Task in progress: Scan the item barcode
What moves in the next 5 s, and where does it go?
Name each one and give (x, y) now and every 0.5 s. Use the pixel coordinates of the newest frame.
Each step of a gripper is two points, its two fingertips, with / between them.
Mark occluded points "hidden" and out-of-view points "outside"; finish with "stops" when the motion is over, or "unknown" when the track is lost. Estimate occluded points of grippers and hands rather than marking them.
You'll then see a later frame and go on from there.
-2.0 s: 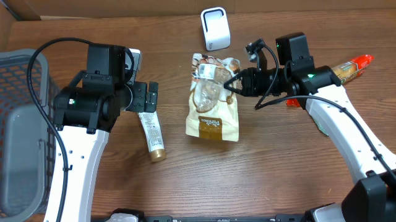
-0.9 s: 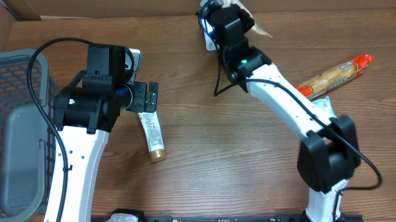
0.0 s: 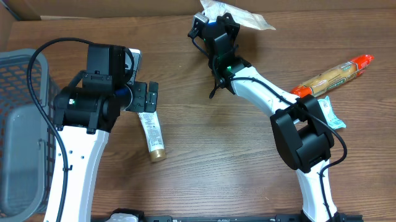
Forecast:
cream and brown snack pouch: (236, 14) (236, 17) (239, 21) (243, 17) (242, 16) (250, 12) (304, 38) (343, 84) (335, 105) stops
robot's right gripper: (229, 16)/(229, 16) (230, 17)/(230, 17) (233, 23)/(233, 23) (235, 19)/(235, 19) (235, 18)/(235, 18) (241, 13)/(241, 13) (314, 23)/(314, 23) (358, 78)/(358, 78) (353, 80)/(367, 96) (284, 59)/(306, 67) (198, 92)/(220, 91)

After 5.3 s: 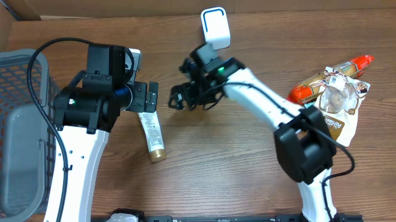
white tube with gold cap: (151, 131) (151, 131) (151, 131) (152, 131) (177, 120) (199, 110) (205, 107) (204, 107) (201, 108) (203, 108) (204, 109)
robot's left gripper: (114, 89)/(151, 93) (109, 80)/(148, 82) (84, 64)/(129, 66) (87, 69)/(131, 71) stops
robot's right gripper: (169, 107)/(193, 102) (156, 116)/(180, 109) (140, 131)/(163, 120) (152, 139)/(163, 134) (167, 136)/(171, 135) (203, 109)/(212, 107) (212, 96)/(214, 95) (209, 105)/(209, 105) (201, 111)/(201, 111) (202, 110)/(212, 110) (208, 94)/(231, 95)

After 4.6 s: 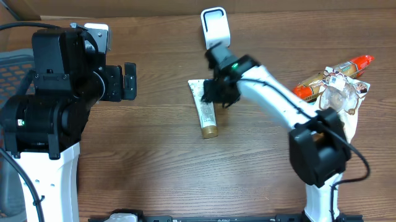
white tube with gold cap: (204, 109) (204, 109) (202, 110) (203, 110) (215, 106) (219, 105) (219, 105) (219, 105) (228, 98) (232, 92) (233, 88)
robot's right gripper: (204, 102)/(217, 102) (205, 103)/(229, 103) (200, 117)/(214, 118) (202, 119)/(210, 119) (218, 113)/(229, 110) (210, 108)/(231, 101) (226, 90)/(238, 91) (196, 125)/(206, 122) (227, 128)/(238, 125) (247, 91)/(263, 94) (225, 85)/(243, 94)

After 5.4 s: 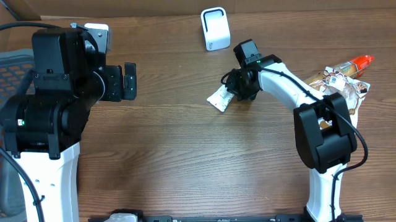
white tube with gold cap: (234, 85) (231, 105) (229, 109) (229, 109) (229, 81) (228, 46) (227, 33) (226, 25) (225, 17) (231, 19) (232, 19)
robot's right gripper: (230, 91)/(236, 94) (227, 115)/(240, 112) (222, 111)/(235, 110) (228, 112)/(229, 113) (230, 84)/(230, 84) (230, 65)/(231, 64) (225, 27)/(225, 26) (234, 16)/(234, 15) (229, 21)/(230, 20) (235, 26)/(236, 25) (237, 26)/(238, 25)

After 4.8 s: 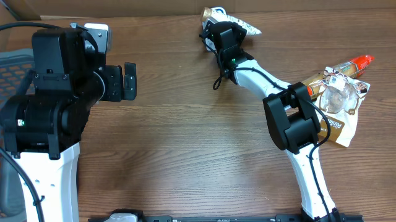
cream and brown snack pouch: (338, 106) (338, 106) (338, 106) (339, 108) (340, 111) (341, 113) stops
white tube with gold cap: (231, 22) (234, 14) (288, 43) (301, 66) (303, 86) (305, 106) (306, 110) stops
robot's right gripper: (236, 26)/(236, 25) (239, 18)/(239, 17) (280, 53)/(280, 53) (333, 86)/(334, 86) (321, 94)/(332, 104) (311, 82)/(339, 88) (313, 112)/(347, 111) (303, 104)/(344, 87) (283, 128)/(319, 111) (278, 135)/(310, 122) (278, 135)/(310, 122)

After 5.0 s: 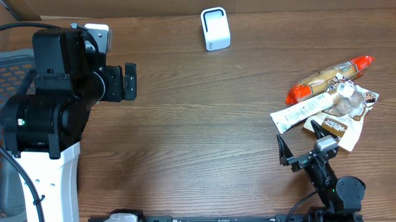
robot's left gripper: (87, 70)/(131, 71) (87, 70)/(131, 71) (92, 63)/(135, 65) (100, 78)/(142, 82) (114, 112)/(152, 118) (123, 126)/(157, 133) stops

